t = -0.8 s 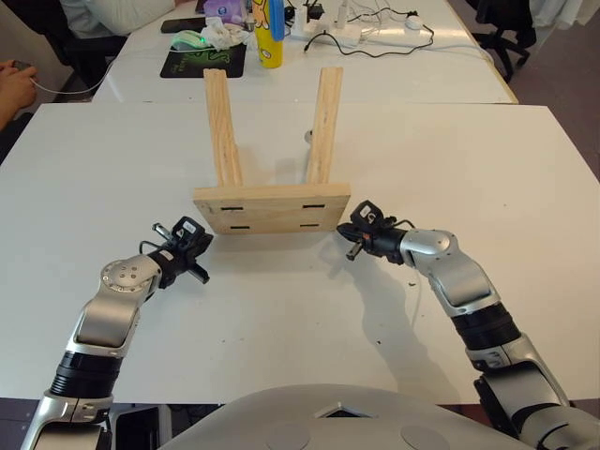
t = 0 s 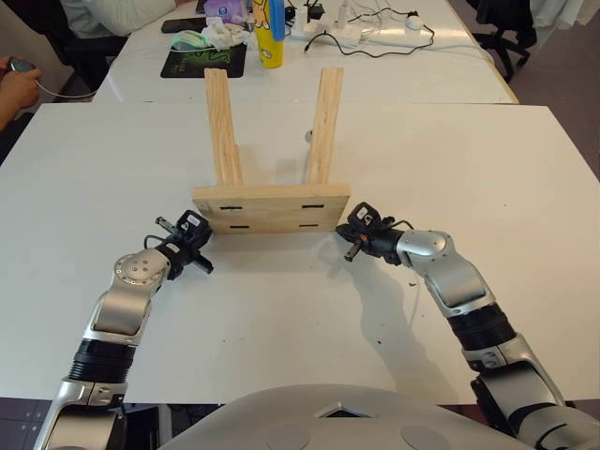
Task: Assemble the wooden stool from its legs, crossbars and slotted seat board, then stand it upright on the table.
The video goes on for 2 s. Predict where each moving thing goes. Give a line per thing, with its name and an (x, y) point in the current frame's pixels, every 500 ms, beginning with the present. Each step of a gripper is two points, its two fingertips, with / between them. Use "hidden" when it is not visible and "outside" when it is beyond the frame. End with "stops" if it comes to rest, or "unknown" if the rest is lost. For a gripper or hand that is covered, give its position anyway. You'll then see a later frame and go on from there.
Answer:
wooden stool: (274, 169) (269, 153) (277, 106) (281, 126) (282, 126)
left gripper: (209, 228)/(212, 231) (196, 208)/(199, 211) (179, 127)/(183, 131) (175, 122)/(180, 125) (142, 147)/(148, 148)
right gripper: (336, 230)/(337, 226) (339, 219)/(341, 216) (368, 137)/(370, 132) (387, 120)/(390, 116) (427, 129)/(433, 128)

